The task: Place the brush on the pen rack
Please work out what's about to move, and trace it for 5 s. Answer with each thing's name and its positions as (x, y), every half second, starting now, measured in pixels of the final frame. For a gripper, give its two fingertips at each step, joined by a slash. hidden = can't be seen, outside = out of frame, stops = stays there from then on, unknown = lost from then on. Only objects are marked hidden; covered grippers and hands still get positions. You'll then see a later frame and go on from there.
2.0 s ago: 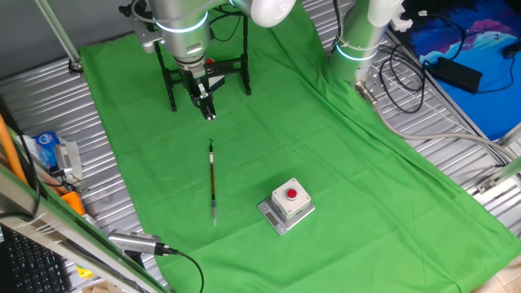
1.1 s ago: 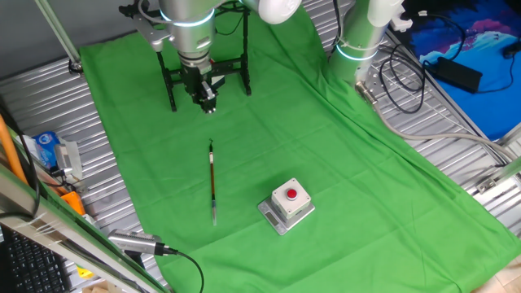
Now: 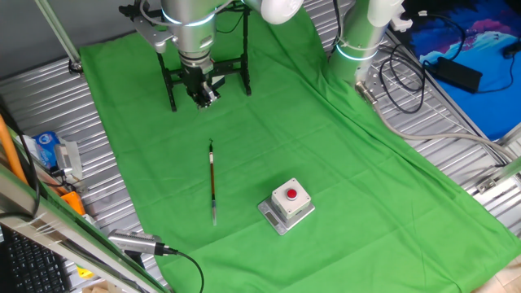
gripper: (202, 109)/(202, 109) (202, 109)/(202, 109) (202, 108)/(202, 108) (202, 108)/(202, 108) (202, 109)/(202, 109) (202, 108)/(202, 108) (202, 108)/(202, 108) (202, 108)/(202, 108) (202, 108)/(202, 108) (196, 129)/(196, 129) (198, 157)/(198, 157)

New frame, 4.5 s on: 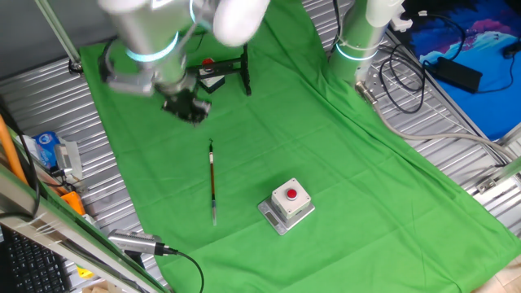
gripper: (196, 137)/(196, 137) (197, 165)/(197, 165) (200, 167)/(200, 167) (200, 168)/(200, 168) (200, 168)/(200, 168) (201, 168)/(200, 168) (207, 174)/(200, 174) (218, 176)/(204, 176) (213, 181)/(206, 181) (212, 187)/(205, 187) (213, 190)/(206, 190)

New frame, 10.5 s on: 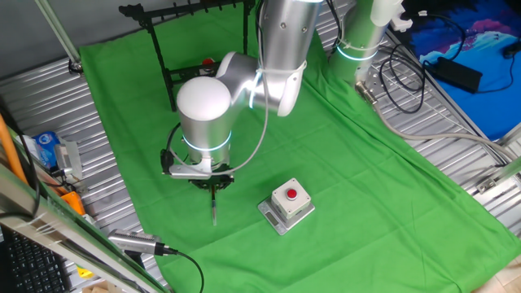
calligraphy brush: (212, 184) (212, 184) (208, 177) (204, 170) (200, 161) (199, 158) (199, 159) (198, 158) (197, 156) (204, 128) (211, 99)
gripper: (217, 191)/(210, 191) (214, 191)/(213, 191) (212, 189)/(210, 189) (205, 177)/(203, 177) (202, 166)/(200, 167) (201, 167)/(199, 167) (201, 167)/(199, 167) (201, 167)/(198, 167) (198, 162)/(196, 162) (200, 129)/(198, 130) (207, 103)/(205, 103)

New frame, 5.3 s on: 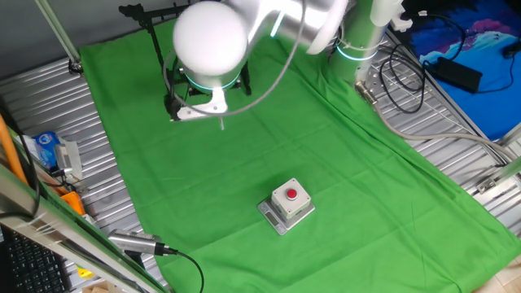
gripper: (215, 90)/(213, 90) (215, 90)/(213, 90) (215, 90)/(213, 91) (215, 90)/(213, 91) (216, 91)/(214, 91) (215, 92)/(213, 92) (216, 92)/(214, 91) (216, 92)/(214, 92) (218, 95)/(216, 95) (222, 92)/(220, 92) (225, 88)/(223, 88)

